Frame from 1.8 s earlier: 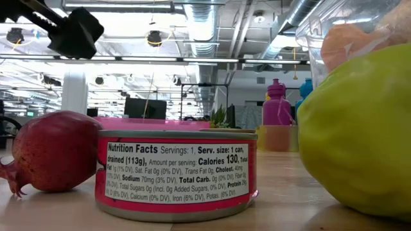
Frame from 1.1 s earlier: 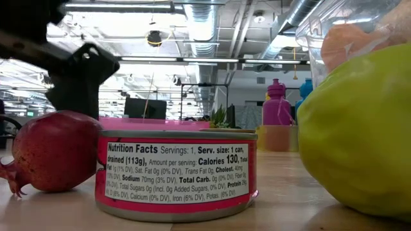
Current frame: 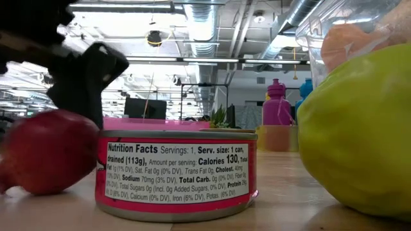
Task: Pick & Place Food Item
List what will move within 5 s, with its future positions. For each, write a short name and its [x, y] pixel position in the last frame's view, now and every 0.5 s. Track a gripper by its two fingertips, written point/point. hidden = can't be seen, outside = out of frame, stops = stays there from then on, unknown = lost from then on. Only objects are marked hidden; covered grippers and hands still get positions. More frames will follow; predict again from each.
red pomegranate: [50, 152] [85, 101] [135, 8] [151, 4] [161, 12] [164, 16] [167, 16] [169, 17] [170, 15] [170, 10] [195, 2]
robot's left gripper: [94, 141]/outside [106, 128]/[58, 130] [149, 30]/[130, 17] [168, 21]/[158, 13] [176, 31]/[169, 28] [178, 33]/[172, 31] [181, 31]/[175, 29] [183, 29]/[178, 27] [182, 32]/[176, 31] [164, 17]/[143, 7] outside
robot's right gripper: outside outside outside outside outside/[190, 27] outside/[184, 41] [162, 5]/[182, 48] [168, 15]/[178, 40] [171, 19]/[176, 31] [171, 8]/[175, 22] outside

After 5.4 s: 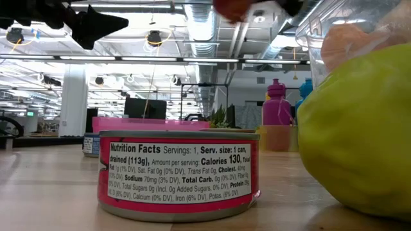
green pear: [372, 130] [372, 130] [372, 130] [372, 130] [372, 130] [354, 133] [355, 134] [355, 134] [355, 134] [355, 134] [356, 143]
clear plastic bin of produce: [376, 90] [376, 90] [376, 90] [376, 90] [376, 90] [351, 95] stops
robot's left gripper: [128, 21]/outside [128, 22]/outside [128, 22]/outside [128, 22]/outside [128, 22]/outside [127, 24]/outside [128, 10]/outside [175, 12]/outside [262, 13]/outside [290, 63]/outside [328, 115]/outside
robot's right gripper: outside/[236, 4] outside outside outside outside outside outside outside outside outside outside

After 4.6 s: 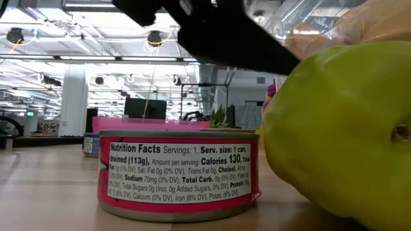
green pear: [355, 134] [356, 144] [351, 133] [314, 65] hidden hidden hidden [193, 0] [193, 0] [191, 0] hidden
red tuna can: [179, 175] [179, 175] [179, 175] [169, 174] [162, 173] stops
robot's left gripper: [295, 69]/outside [328, 114]/outside [328, 114]/[376, 110] [297, 77]/[323, 62] outside outside outside outside outside outside outside

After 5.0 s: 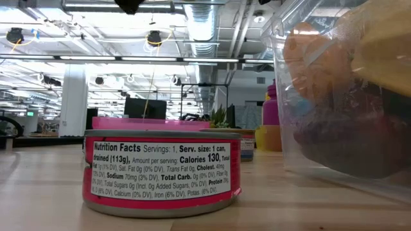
green pear: hidden [200, 0] [270, 0] hidden hidden hidden hidden hidden hidden hidden hidden
robot's left gripper: outside [138, 17]/outside [140, 37]/[122, 19] [139, 38]/[121, 20] [139, 38]/[121, 20] [138, 41]/[120, 24] [138, 41]/[120, 24] [137, 42]/[120, 24] [138, 42]/[123, 26] [139, 44]/[127, 27] [131, 60]/[119, 48]
robot's right gripper: outside outside outside outside outside outside outside outside/[389, 0] outside outside outside

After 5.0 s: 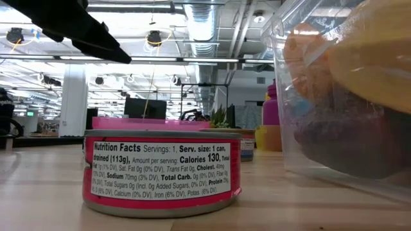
dark blue can: [104, 145] [104, 145] [104, 145] [104, 145] hidden [125, 130] [135, 107] [145, 84] [140, 107] [136, 126] hidden
robot's left gripper: [131, 60]/[119, 48] [131, 76]/[125, 69] [114, 125]/[99, 130] [107, 136]/[89, 150] [108, 140]/[107, 142] [115, 124]/[115, 124] [139, 101]/[139, 101] [147, 80]/[147, 80] [143, 108]/[143, 108] [143, 121]/[143, 121] [144, 119]/[145, 122]

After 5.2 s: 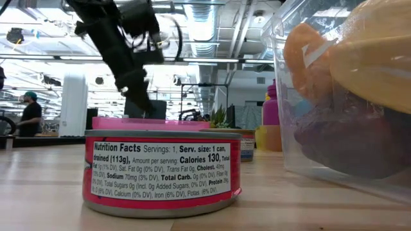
multicoloured can with gold rim: [228, 145] [228, 145] [228, 145] [228, 145] [224, 144] [213, 128] [196, 105] [177, 102] [168, 116] [173, 123] hidden
robot's left gripper: [152, 110]/[153, 113] [172, 84]/[158, 90] [194, 103]/[173, 123] [211, 118]/[195, 138] [210, 131]/[204, 138] [205, 125]/[205, 125] [197, 97]/[197, 97] [179, 79]/[179, 79] [173, 106]/[173, 106] [177, 115]/[177, 115] [182, 120]/[182, 120]

